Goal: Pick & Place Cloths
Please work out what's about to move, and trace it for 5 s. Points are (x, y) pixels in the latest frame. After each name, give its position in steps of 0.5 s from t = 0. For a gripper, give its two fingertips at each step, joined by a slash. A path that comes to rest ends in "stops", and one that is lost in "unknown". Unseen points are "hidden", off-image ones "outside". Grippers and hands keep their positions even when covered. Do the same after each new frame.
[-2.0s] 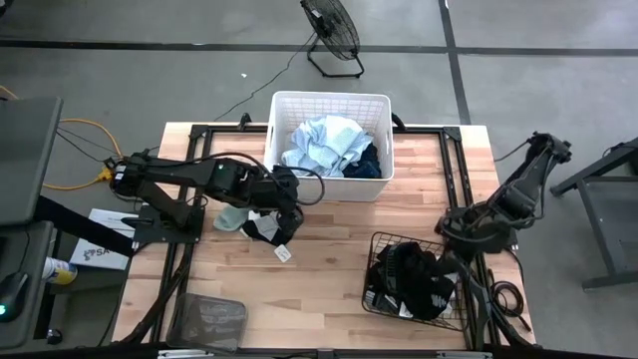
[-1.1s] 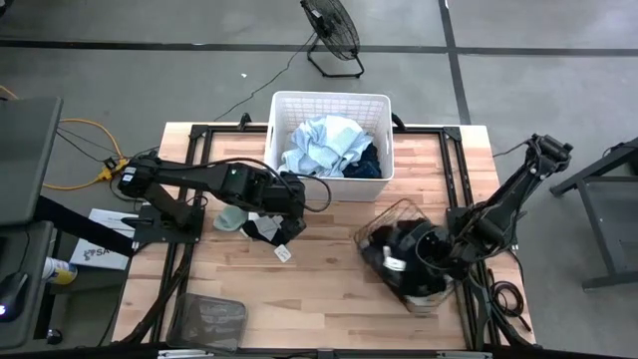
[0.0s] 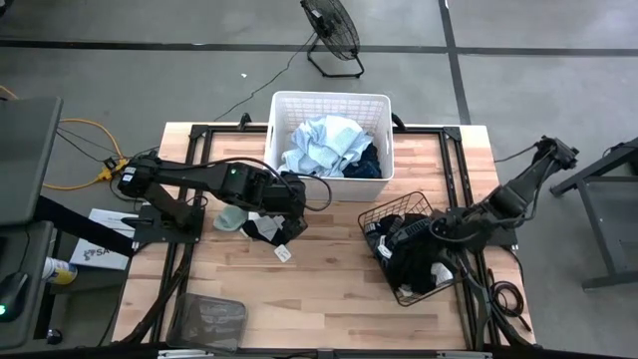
light grey sock: (267, 226) (267, 226) (267, 226) (267, 226) (267, 226) (267, 226) (267, 226) (267, 226) (267, 226) (274, 227) (281, 228)
robot's left gripper: (288, 198)/(300, 215) (290, 199)/(302, 215) (290, 199)/(301, 216) (287, 199)/(299, 215) (276, 195)/(289, 210) (272, 201)/(285, 216) (260, 217)/(273, 230) (258, 225)/(271, 237) (265, 230)/(269, 233) (268, 233)/(268, 233) (276, 222)/(276, 222)
robot's right gripper: (422, 261)/(423, 255) (421, 240)/(421, 231) (420, 249)/(420, 240) (422, 242)/(422, 233) (421, 222)/(423, 216) (420, 218)/(421, 212) stops

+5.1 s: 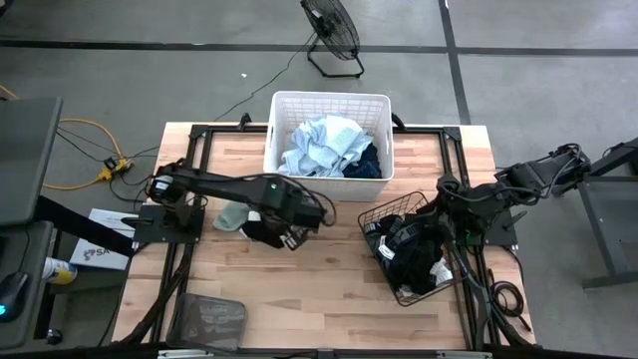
light grey sock: (282, 228) (295, 253) (274, 297) (241, 326) (232, 339) (225, 350) (225, 349) (225, 341) (219, 338) (210, 323) (217, 308)
robot's left gripper: (279, 222)/(279, 222) (281, 242)/(281, 242) (253, 287)/(253, 287) (207, 330)/(207, 330) (177, 351)/(177, 351) (176, 347)/(176, 347) (184, 331)/(184, 331) (185, 309)/(185, 309) (187, 312)/(187, 312) (181, 298)/(181, 298) (182, 311)/(182, 311)

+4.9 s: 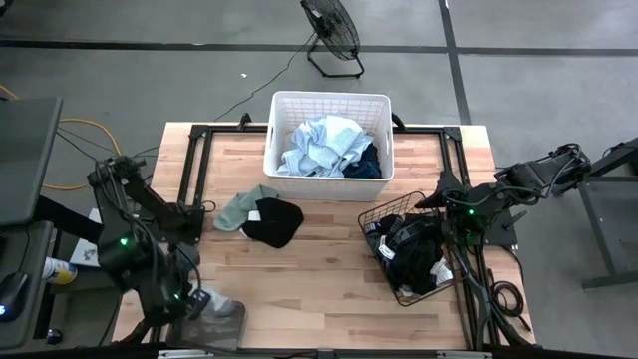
light grey sock: (215, 306) (224, 317) (223, 320) (221, 323) (220, 323) stops
robot's left gripper: (181, 301)/(181, 301) (193, 328)/(193, 328) (198, 316)/(198, 316) (209, 322)/(209, 322) (216, 329)/(216, 329) (215, 326)/(217, 327) (203, 322)/(220, 332) (237, 268)/(252, 275) (270, 233)/(273, 247) (275, 235)/(271, 247) (275, 236)/(268, 247)

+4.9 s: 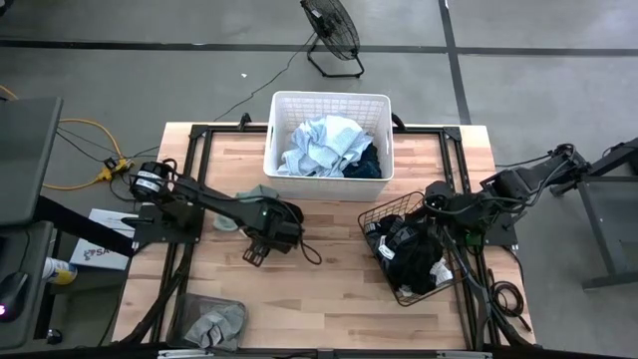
black sock: (273, 222) (273, 222) (273, 222) (275, 222) (275, 225) (269, 261) (244, 304) (214, 329) (211, 333) (216, 340) (216, 338)
robot's left gripper: (273, 235)/(266, 246) (277, 237)/(273, 243) (275, 242)/(275, 243) (275, 232)/(275, 232) (278, 236)/(278, 236) (268, 254)/(268, 254) (221, 298)/(221, 298) (183, 329)/(183, 329) (164, 340)/(164, 340) (165, 319)/(165, 319) (199, 305)/(199, 305)

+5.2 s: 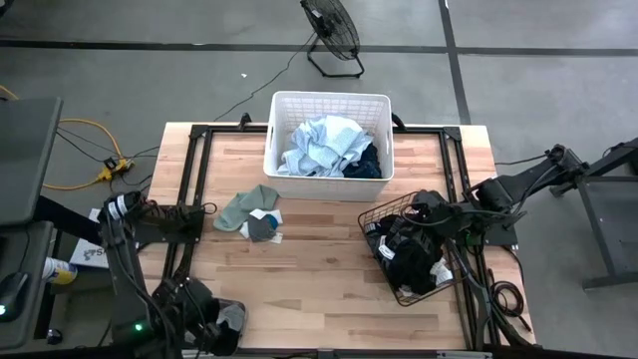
robot's left gripper: (203, 307)/(203, 307) (208, 321)/(208, 321) (212, 326)/(212, 326) (218, 325)/(218, 325) (210, 328)/(220, 336) (213, 307)/(226, 317) (256, 260)/(269, 269) (260, 228)/(271, 234) (255, 231)/(266, 235) (256, 233)/(273, 238) (264, 239)/(274, 241)
robot's right gripper: (400, 232)/(403, 226) (400, 234)/(403, 228) (401, 235)/(404, 229) (401, 235)/(404, 229) (401, 237)/(404, 231) (402, 239)/(405, 233) (403, 242)/(406, 235) (420, 236)/(421, 229) (434, 228)/(433, 221) stops

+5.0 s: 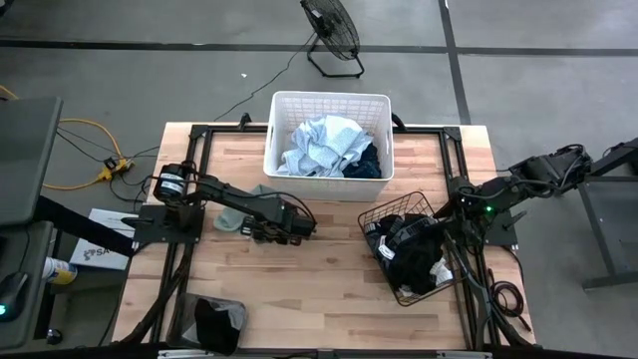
dark grey sock: (262, 227) (264, 231) (270, 228) hidden hidden hidden (222, 321) stops
robot's left gripper: (264, 239)/(274, 241) (269, 241)/(269, 242) (274, 236)/(274, 236) (271, 239)/(271, 239) (249, 285)/(249, 285) (212, 320)/(212, 320) (190, 335)/(190, 335) (195, 336)/(195, 336) (210, 333)/(210, 333) (205, 326)/(205, 326) (203, 331)/(211, 337)

